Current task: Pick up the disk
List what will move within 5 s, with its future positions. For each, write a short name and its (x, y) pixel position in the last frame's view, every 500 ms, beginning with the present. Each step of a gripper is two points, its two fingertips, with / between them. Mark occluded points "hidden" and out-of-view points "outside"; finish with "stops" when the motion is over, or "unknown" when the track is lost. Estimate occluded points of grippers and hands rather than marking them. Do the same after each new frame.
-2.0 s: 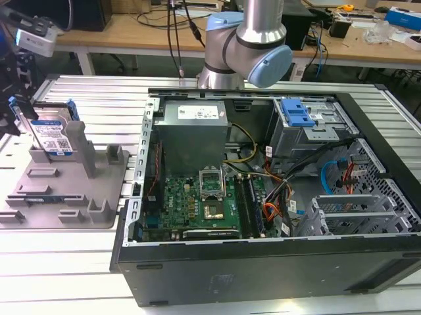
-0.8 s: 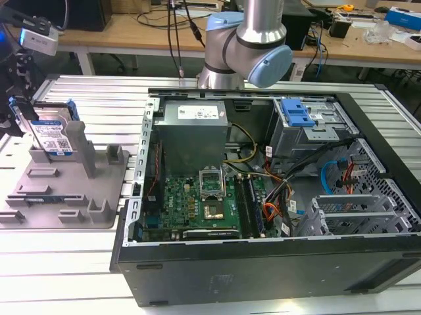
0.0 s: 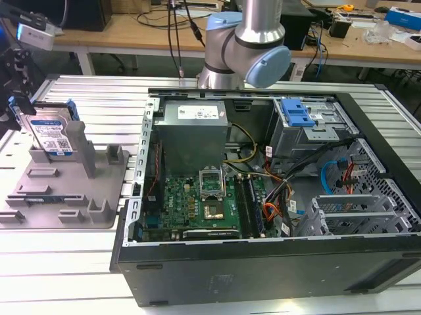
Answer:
gripper: (13, 112)/outside (14, 102)/outside (14, 97)/outside (15, 94)/(1, 106) (17, 91)/(4, 102) (12, 88)/outside (12, 88)/outside (14, 88)/(1, 100) (16, 91)/(4, 103) (17, 94)/(5, 106) (18, 97)/(6, 109)

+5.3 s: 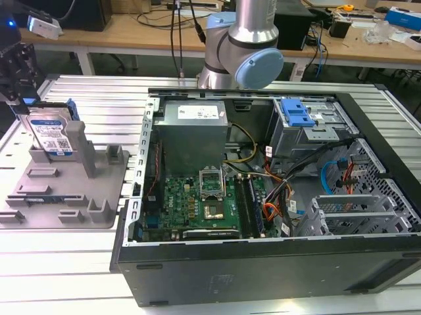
hard disk in blue caddy: (51, 131) (51, 131) (51, 131) (51, 131) (51, 131) (51, 131) (51, 131) (51, 131) (51, 131) (49, 126) (45, 119)
gripper: (19, 99)/(7, 110) (20, 101)/(9, 113) (21, 103)/(11, 115) (22, 105)/(12, 117) (23, 106)/(13, 118) (24, 107)/(14, 119) (23, 110)/(16, 120) (23, 111)/(17, 119) (23, 111)/(17, 120) (23, 111)/(17, 120) (15, 98)/(8, 106)

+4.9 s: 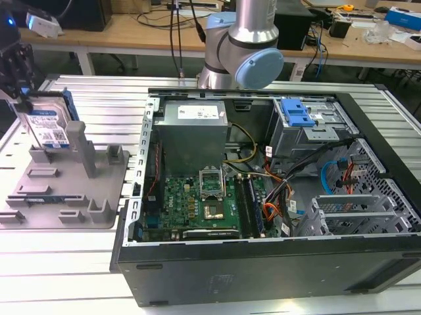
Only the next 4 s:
hard disk in blue caddy: (46, 121) (41, 110) (35, 98) (30, 84) (25, 72) (20, 60) (17, 52) (15, 46) (13, 41)
gripper: (17, 101)/(10, 110) (10, 89)/(2, 97) outside outside outside outside outside stops

